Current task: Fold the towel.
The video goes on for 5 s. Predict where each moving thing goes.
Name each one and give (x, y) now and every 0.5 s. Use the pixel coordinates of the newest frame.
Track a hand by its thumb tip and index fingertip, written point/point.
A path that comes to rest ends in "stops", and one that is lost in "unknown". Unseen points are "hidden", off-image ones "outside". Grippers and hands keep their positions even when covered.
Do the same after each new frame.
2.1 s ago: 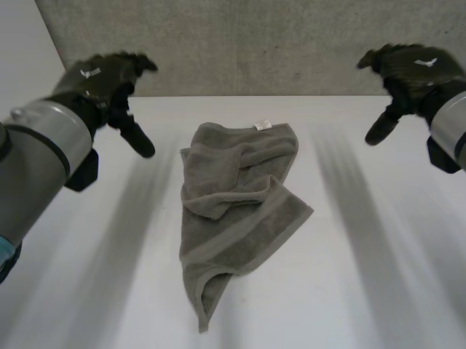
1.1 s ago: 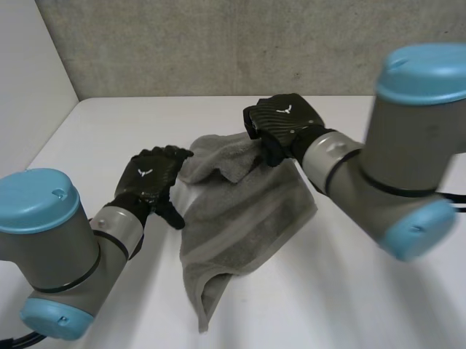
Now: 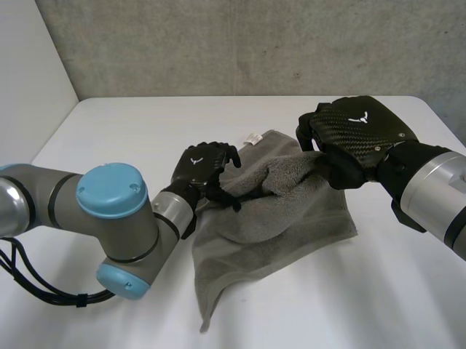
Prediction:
grey towel: (266, 211) (266, 178) (255, 183) (245, 194) (239, 197) (237, 198) (237, 198) (237, 198) (237, 198) (237, 195) (251, 158)
left robot hand: (237, 207)/(238, 165) (211, 110)/(216, 81) (186, 164)/(192, 140) (166, 237)/(180, 197) (146, 259)/(167, 207) (126, 255)/(144, 222) (126, 257)/(144, 221) (131, 238)/(141, 217) (135, 252)/(151, 222) (129, 229)/(140, 213) (90, 121)/(96, 108)
right robot hand: (324, 169)/(307, 150) (319, 106)/(308, 84) (310, 190)/(295, 170) (311, 259)/(291, 237) (322, 252)/(303, 225) (326, 250)/(307, 223) (325, 252)/(306, 225) (323, 254)/(304, 228) (323, 255)/(304, 228) (323, 253)/(304, 226) (365, 109)/(348, 89)

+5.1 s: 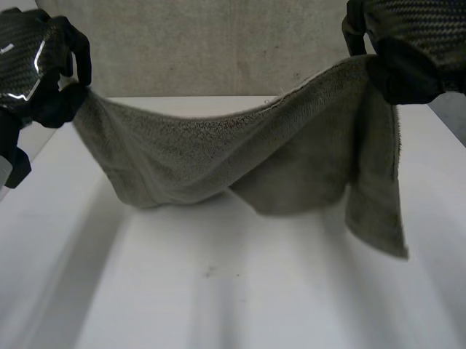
grey towel: (255, 149) (225, 83) (213, 67) (226, 127) (239, 186) (236, 185) (233, 177) (233, 171) (216, 174) (186, 181) (181, 190)
left robot hand: (80, 95)/(86, 82) outside outside outside (161, 220)/(173, 148) (190, 243)/(210, 171) (205, 244)/(225, 182) (196, 218)/(209, 184) (170, 171)/(180, 154) (145, 119)/(156, 107) (137, 103)/(149, 92)
right robot hand: (376, 73)/(359, 55) (346, 29)/(333, 20) (323, 46)/(310, 38) (312, 155)/(294, 134) (301, 265)/(277, 229) (289, 262)/(270, 233) (286, 225)/(272, 204) (287, 205)/(275, 187) (291, 214)/(277, 188) (297, 229)/(281, 189) (308, 237)/(288, 191)

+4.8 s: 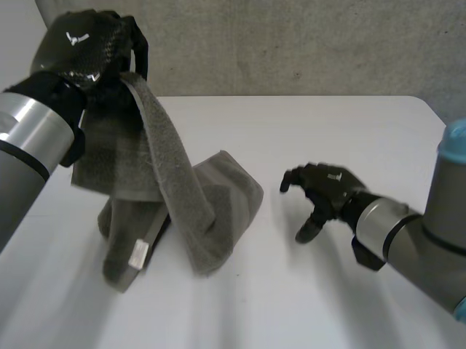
grey towel: (167, 185) (201, 196) (235, 207) (269, 218) (267, 218) (265, 217) (261, 213) (255, 206) (240, 135) (266, 142) (252, 161)
left robot hand: (130, 89)/(142, 79) (147, 123)/(159, 111) (165, 158)/(176, 144) (182, 193)/(194, 177) (177, 186)/(187, 172) (172, 179)/(181, 166) (170, 179)/(179, 165) (170, 185)/(179, 169) (109, 80)/(124, 62) (132, 74)/(143, 56) (138, 153)/(148, 136)
right robot hand: (301, 238)/(283, 190) (319, 235)/(296, 194) (337, 231)/(309, 198) (355, 227)/(323, 201) (360, 251)/(333, 218) (366, 276)/(344, 235) (379, 264)/(360, 225) (401, 220)/(387, 192) outside (413, 44)/(399, 25) (395, 143)/(380, 124)

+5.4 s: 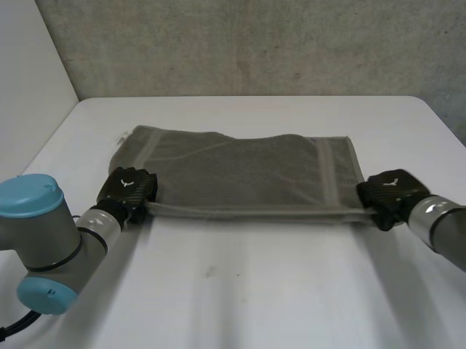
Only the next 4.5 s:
grey towel: (240, 176) (245, 181) (249, 187) (256, 190) (264, 192) (271, 193) (271, 193) (310, 202) (297, 203) (268, 201)
left robot hand: (143, 216)/(152, 200) (124, 222)/(135, 206) (106, 228)/(118, 212) (110, 217)/(124, 191) (130, 194)/(146, 152) (143, 187)/(161, 128) (141, 208)/(155, 139) (140, 208)/(150, 136) (140, 209)/(151, 138) (141, 212)/(152, 140)
right robot hand: (380, 223)/(365, 203) (398, 223)/(382, 204) (415, 223)/(399, 205) (416, 210)/(400, 185) (405, 187)/(390, 150) (394, 184)/(375, 134) (404, 224)/(388, 195) (440, 167)/(423, 142) (394, 184)/(375, 151) (328, 225)/(305, 183)

